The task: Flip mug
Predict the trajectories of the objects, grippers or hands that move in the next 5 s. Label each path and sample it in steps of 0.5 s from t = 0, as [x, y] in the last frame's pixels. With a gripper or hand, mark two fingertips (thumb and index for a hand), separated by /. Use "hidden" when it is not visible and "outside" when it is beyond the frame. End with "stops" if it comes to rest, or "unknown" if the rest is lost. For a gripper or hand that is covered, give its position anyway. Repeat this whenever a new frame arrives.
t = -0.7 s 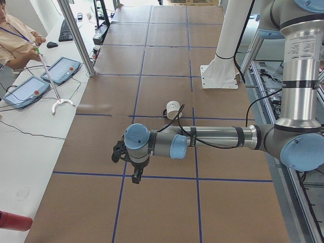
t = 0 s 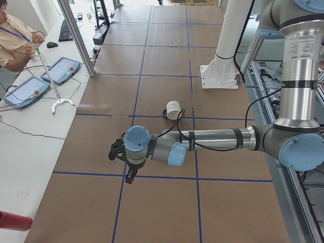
white mug with black handle: [173, 110] [173, 110] [173, 110] [173, 110] [173, 110] [172, 109] [172, 107] [172, 105] [171, 103] [170, 100] [168, 94]
robot gripper: [128, 183]/[130, 180] [138, 165]/[138, 162] [149, 148]/[147, 144] [158, 134]/[155, 131] [166, 121]/[164, 118] [170, 114]/[168, 111] [171, 111]/[169, 107] [172, 108]/[170, 104] [170, 104]/[170, 100] [169, 99]/[168, 95] [167, 92]/[167, 88]
hand on the left: [32, 47]/[35, 49] [34, 44]/[37, 46] [37, 41]/[40, 43] stops

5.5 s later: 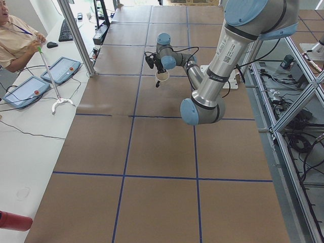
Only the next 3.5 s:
robot gripper: [161, 73]/[162, 70] [162, 71]/[163, 68] [163, 70]/[165, 67] [162, 71]/[163, 69] [154, 83]/[155, 80] [148, 103]/[149, 100] [146, 138]/[147, 135] [144, 174]/[145, 170]

